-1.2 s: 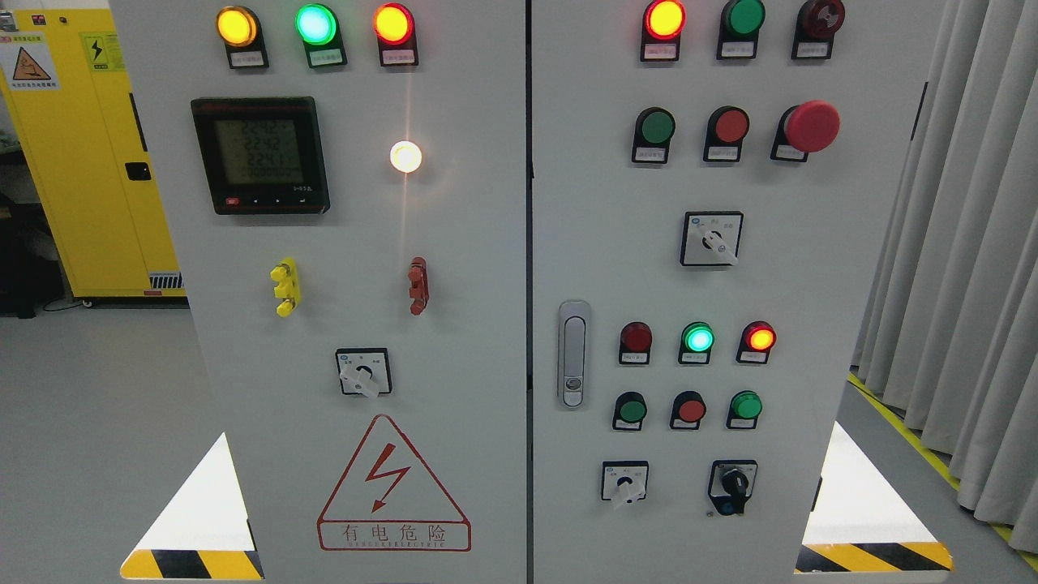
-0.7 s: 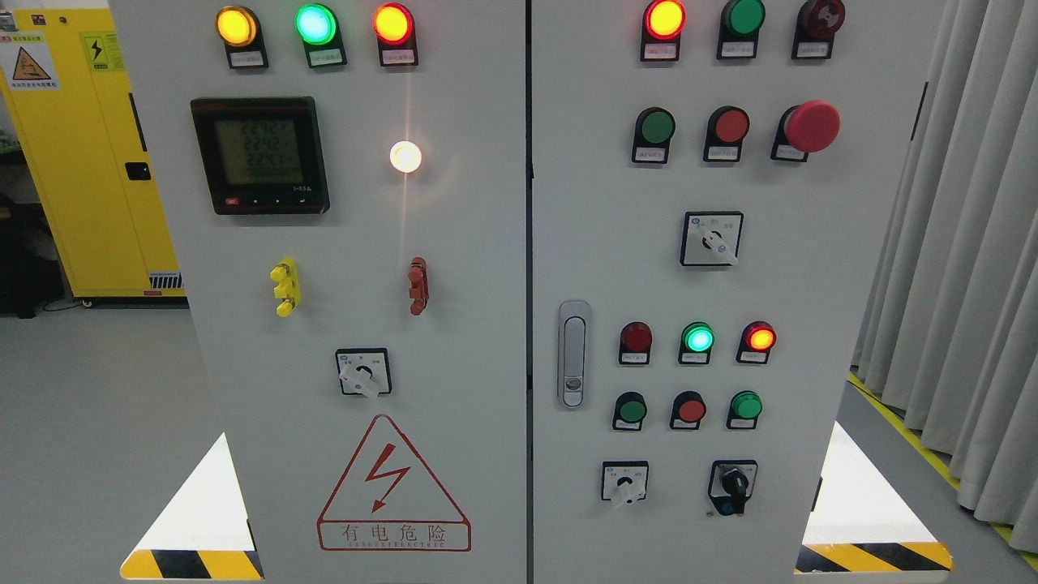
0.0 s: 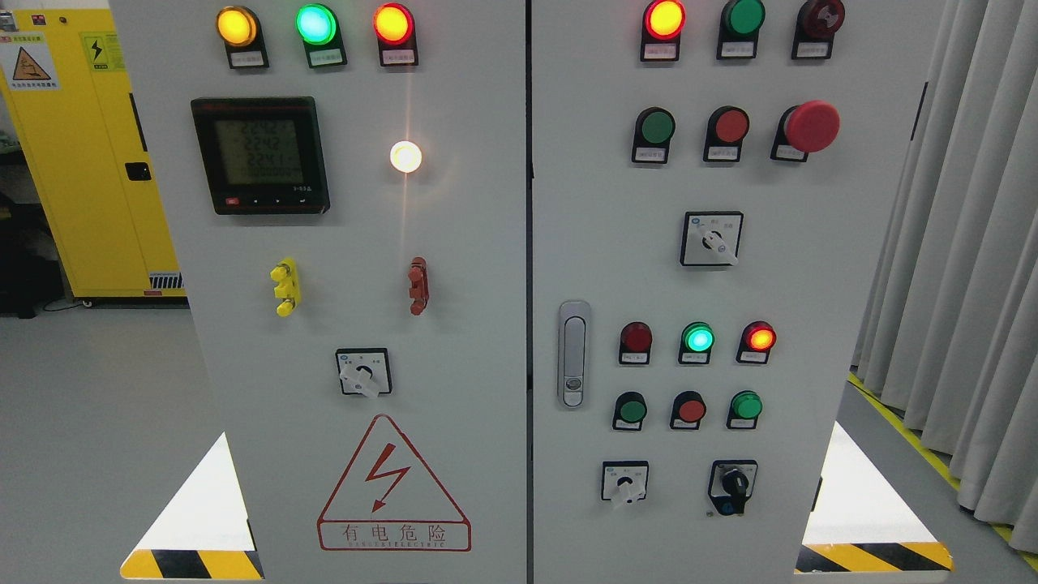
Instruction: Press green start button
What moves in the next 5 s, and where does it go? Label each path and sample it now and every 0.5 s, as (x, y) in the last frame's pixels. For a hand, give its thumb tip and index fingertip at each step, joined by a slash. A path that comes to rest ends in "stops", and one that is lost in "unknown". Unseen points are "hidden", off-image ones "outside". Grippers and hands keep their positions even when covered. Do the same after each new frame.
grey robot hand: outside outside outside outside outside (629, 582)/(615, 529) (635, 563)/(624, 488) (642, 539)/(635, 437) (641, 525)/(637, 422) (639, 517)/(637, 418) (638, 514)/(636, 415)

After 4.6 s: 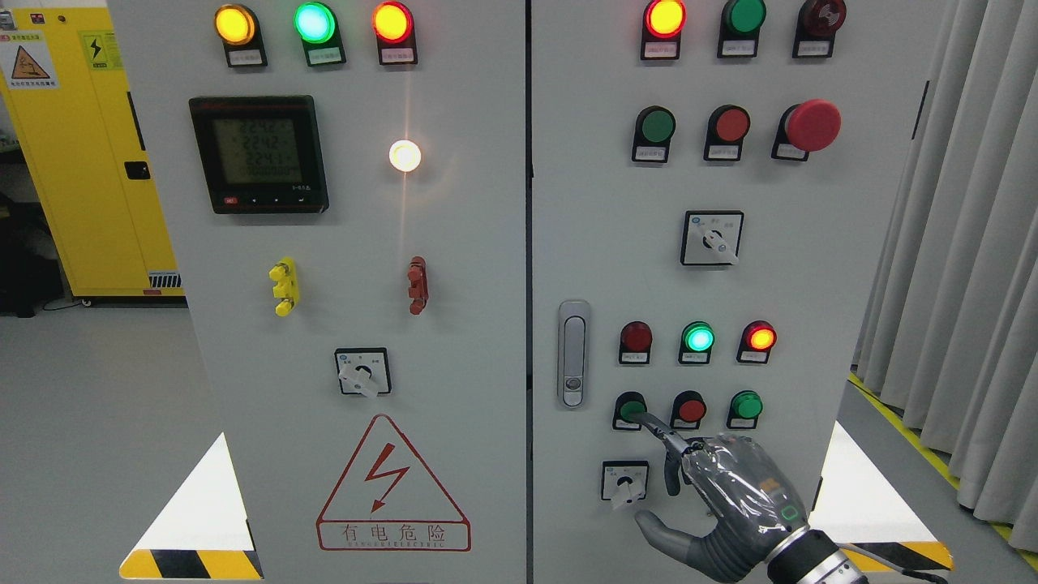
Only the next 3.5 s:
grey robot hand: (639, 516)/(637, 417) (638, 513)/(636, 415) (638, 510)/(635, 414) (643, 511)/(641, 420) (648, 535)/(654, 436) (655, 534)/(657, 449) (662, 517)/(655, 461) (667, 506)/(654, 467)

